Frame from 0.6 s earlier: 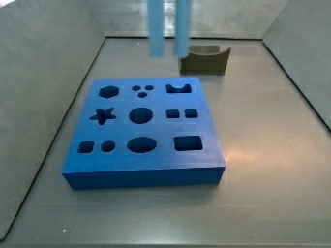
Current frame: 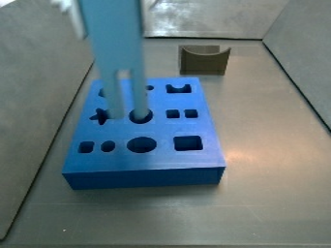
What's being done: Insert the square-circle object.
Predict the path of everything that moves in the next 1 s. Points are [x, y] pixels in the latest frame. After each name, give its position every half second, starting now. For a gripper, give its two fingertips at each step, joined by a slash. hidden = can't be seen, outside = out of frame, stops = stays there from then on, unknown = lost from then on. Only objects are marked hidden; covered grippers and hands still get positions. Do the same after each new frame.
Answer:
light blue square-circle peg: [117, 44] [88, 86] [77, 106]
robot gripper: [83, 38]/[143, 35] [56, 82]/[115, 80] [45, 104]/[103, 102]

